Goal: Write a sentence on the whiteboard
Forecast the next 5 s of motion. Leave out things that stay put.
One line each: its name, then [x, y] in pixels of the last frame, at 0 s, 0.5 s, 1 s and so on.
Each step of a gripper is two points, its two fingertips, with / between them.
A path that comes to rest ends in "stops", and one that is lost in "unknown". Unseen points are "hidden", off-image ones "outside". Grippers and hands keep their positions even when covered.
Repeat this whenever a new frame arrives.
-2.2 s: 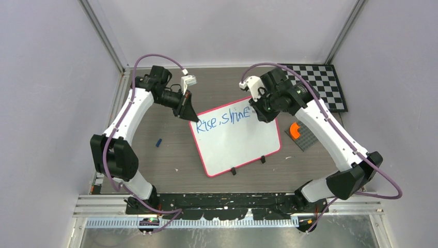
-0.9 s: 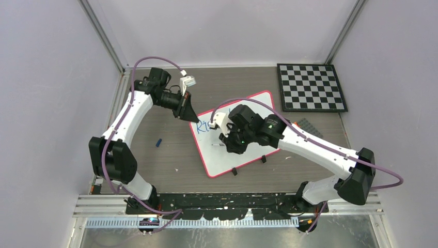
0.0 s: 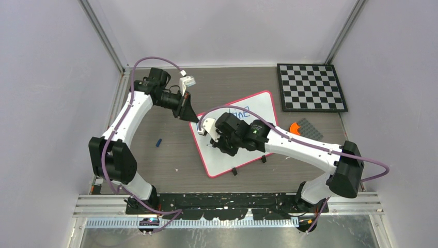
robot's right gripper: [223, 150]/[224, 148] [226, 158]/[227, 156] [227, 158]/[228, 156] [225, 153]/[226, 151] [227, 153]/[227, 151] [228, 156]/[229, 154] [227, 157]/[228, 155] [228, 153]/[229, 151] stops

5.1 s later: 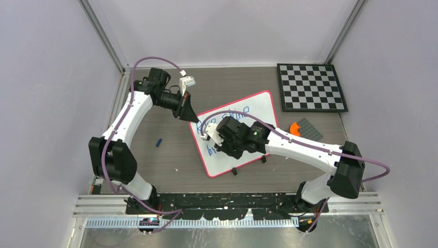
white marker pen: [221, 148] [224, 145] [225, 143] [225, 143] [226, 148] [224, 144] [223, 141] [226, 143] [231, 145] stops

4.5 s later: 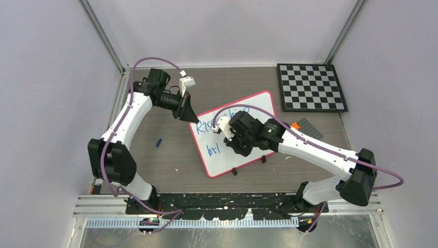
robot's right gripper: [237, 151]/[238, 149] [236, 150]/[237, 148] [237, 149]/[238, 147] [235, 150]/[236, 148] [236, 152]/[238, 150] [237, 151]/[238, 148] [238, 149]/[239, 146] [238, 148]/[239, 146] [238, 149]/[239, 147] [241, 156]/[242, 154] [238, 160]/[239, 158]

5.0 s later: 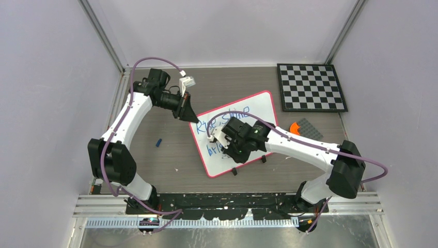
white marker pen: [229, 152] [233, 141] [234, 137] [234, 139] [235, 141] [235, 141] [238, 144] [239, 144] [240, 142] [241, 139] [241, 136]
robot's right gripper: [237, 160]/[238, 158] [237, 148]/[238, 146] [239, 144]/[240, 142] [241, 151]/[242, 149] [241, 152]/[242, 150] [241, 147]/[242, 145] [244, 153]/[245, 151] [244, 151]/[245, 148] [243, 148]/[244, 146] [247, 146]/[248, 144] [244, 143]/[245, 141]

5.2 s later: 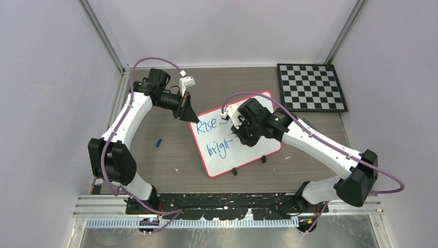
white marker pen: [240, 135] [240, 140] [242, 142] [244, 140] [244, 141] [244, 140] [249, 133] [252, 125] stops
robot's left gripper: [199, 120]/[199, 121] [199, 120]/[199, 121] [199, 120]/[199, 121] [199, 120]/[199, 121] [199, 120]/[199, 121] [199, 120]/[199, 120] [195, 112]/[201, 119] [149, 94]/[165, 104] [149, 140]/[159, 145] [154, 141]/[162, 145] [155, 143]/[159, 145]
robot's right gripper: [243, 142]/[245, 140] [246, 149]/[247, 147] [248, 151]/[250, 149] [250, 148]/[251, 146] [252, 149]/[253, 146] [251, 149]/[253, 147] [247, 138]/[249, 136] [254, 129]/[256, 127] stops

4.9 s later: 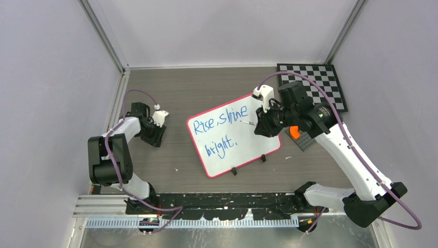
white marker pen: [253, 123] [251, 123] [249, 123] [245, 127] [238, 133] [237, 137] [236, 140] [235, 143] stops
blue marker cap: hidden hidden [161, 95] [177, 109] [206, 134] [216, 140] [216, 141] [216, 143] [217, 145] [218, 146] [222, 146]
robot's left gripper: [155, 143]/[160, 145] [157, 143]/[158, 144] [144, 105]/[146, 107] [192, 123]/[193, 125] [208, 138]/[208, 140] [213, 140]/[213, 142] [214, 142]/[213, 144] [213, 143]/[212, 145] [213, 145]/[212, 147] [214, 146]/[214, 149] [220, 146]/[220, 148]
robot's right gripper: [256, 131]/[258, 130] [256, 132]/[257, 130] [253, 130]/[255, 129] [246, 138]/[247, 137] [242, 144]/[243, 143] [241, 146]/[242, 146] [240, 150]/[241, 149] [241, 152]/[241, 151] [241, 152]/[241, 152] stops

